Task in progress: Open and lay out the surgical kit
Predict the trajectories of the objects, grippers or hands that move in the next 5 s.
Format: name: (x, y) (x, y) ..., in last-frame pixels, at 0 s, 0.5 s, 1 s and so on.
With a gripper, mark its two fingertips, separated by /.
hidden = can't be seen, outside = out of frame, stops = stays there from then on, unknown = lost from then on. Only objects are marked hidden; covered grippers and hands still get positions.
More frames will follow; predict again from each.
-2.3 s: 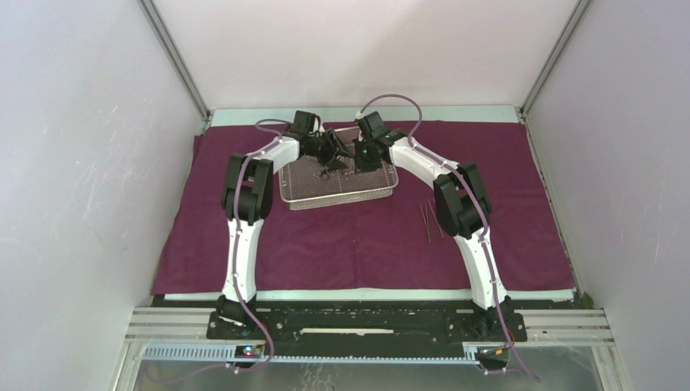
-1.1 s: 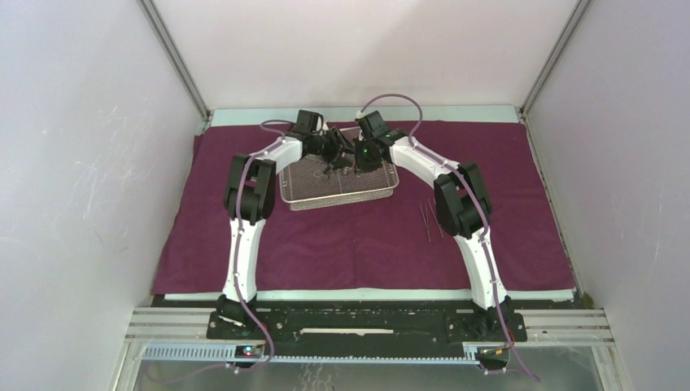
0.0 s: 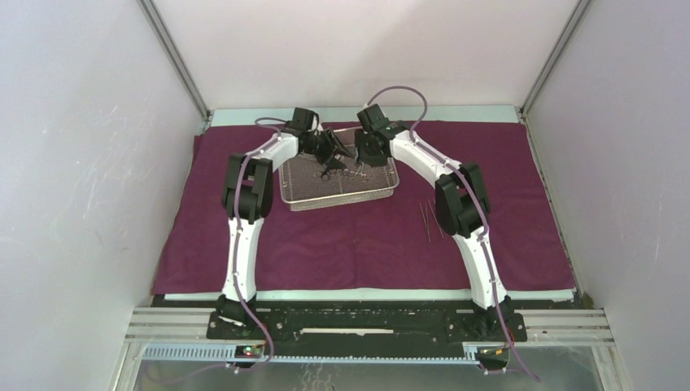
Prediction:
ring-handled steel forceps: (357, 165) (366, 170) (375, 174) (373, 171) (371, 171) (367, 173) (365, 175) stops
left gripper: (344, 166)/(354, 156) (342, 175)/(354, 166) (341, 183)/(355, 176) (343, 173)/(355, 165) (347, 170)/(357, 160) (352, 172)/(361, 162) (350, 171)/(360, 161) (346, 167)/(355, 155) stops
right gripper: (358, 163)/(370, 167) (366, 174)/(377, 176) (374, 185)/(384, 185) (373, 178)/(381, 178) (370, 175)/(377, 175) (370, 180)/(378, 180) (366, 183)/(376, 184) (361, 184)/(372, 185) stops

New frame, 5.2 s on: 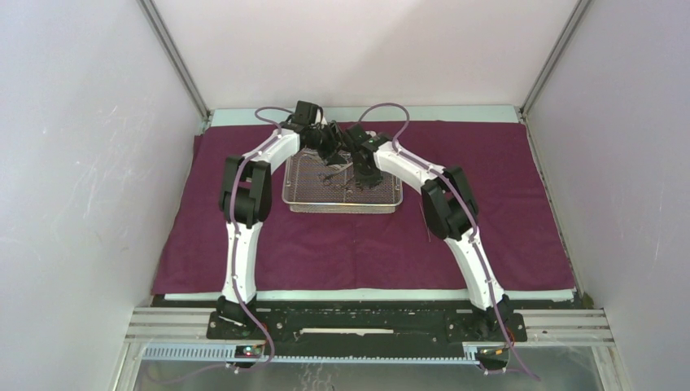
ring-handled steel forceps: (361, 176) (361, 173) (361, 171) (361, 170) (361, 170) (361, 170) (361, 169) (361, 167) (361, 165) (361, 162) (361, 150)
left gripper: (344, 164)/(353, 152) (350, 170)/(360, 160) (354, 174)/(365, 165) (354, 174)/(365, 165) (355, 173)/(365, 164) (356, 173)/(365, 164) (357, 173)/(366, 163) (358, 172)/(367, 162) (361, 169)/(367, 160) (363, 166)/(368, 159) (365, 153)/(370, 148)
right gripper: (360, 185)/(372, 187) (365, 184)/(374, 185) (367, 183)/(374, 183) (364, 181)/(373, 183) (365, 181)/(373, 182) (367, 180)/(374, 181) (368, 180)/(374, 181) (367, 178)/(373, 179) (366, 176)/(373, 177) (366, 172)/(373, 174) (368, 167)/(375, 169)

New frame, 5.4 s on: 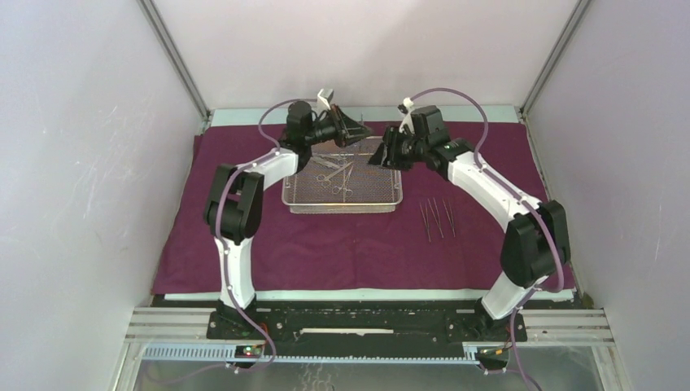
ring-handled steel forceps: (361, 135) (367, 143) (369, 148) (371, 152) (376, 154) (396, 157) (455, 175) (503, 189) hidden hidden hidden
left gripper: (367, 136)/(373, 131) (375, 144)/(380, 140) (377, 148)/(382, 143) (378, 151)/(383, 145) (374, 155)/(380, 148) (363, 164)/(368, 153) (347, 176)/(360, 165) (340, 174)/(354, 163) stops
right gripper: (368, 163)/(376, 165) (376, 165)/(381, 168) (378, 167)/(382, 170) (378, 168)/(382, 171) (382, 169)/(385, 171) (400, 171)/(403, 173) (454, 186)/(458, 190) (492, 194)/(502, 201) (475, 191)/(487, 198) (478, 200)/(489, 208) (477, 210)/(488, 217)

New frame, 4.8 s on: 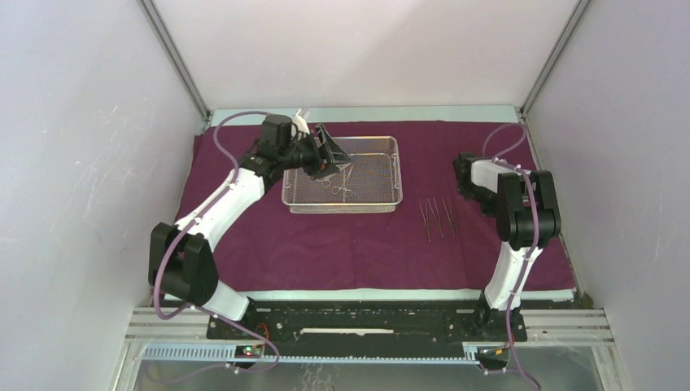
ring-handled steel forceps: hidden hidden (515, 221) (516, 221) (516, 221) (513, 220) (508, 218) (502, 214) (495, 212) stops
right gripper: (478, 206)/(488, 214) (477, 216)/(487, 225) (480, 197)/(506, 216) (491, 191)/(520, 218) (503, 192)/(528, 222) (502, 188)/(525, 217) (492, 184)/(516, 210) (485, 181)/(509, 204) (481, 184)/(501, 201) (479, 190)/(498, 202) (476, 191)/(503, 207)

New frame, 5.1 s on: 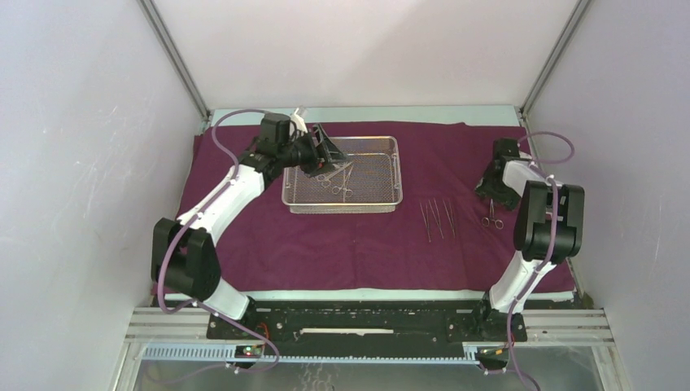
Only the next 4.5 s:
left gripper: (334, 170)/(348, 160) (334, 170)/(348, 160) (331, 167)/(344, 157) (331, 167)/(344, 157) (331, 167)/(344, 157) (331, 167)/(344, 157) (332, 169)/(347, 159) (322, 156)/(339, 147) (330, 159)/(348, 158) (333, 171)/(350, 171)
right gripper: (475, 191)/(505, 208) (482, 188)/(511, 208) (485, 167)/(498, 177) (490, 163)/(502, 172) (491, 158)/(505, 168) (492, 152)/(510, 165) (477, 132)/(498, 144) (410, 113)/(432, 120) (401, 139)/(423, 143) (402, 140)/(423, 145)

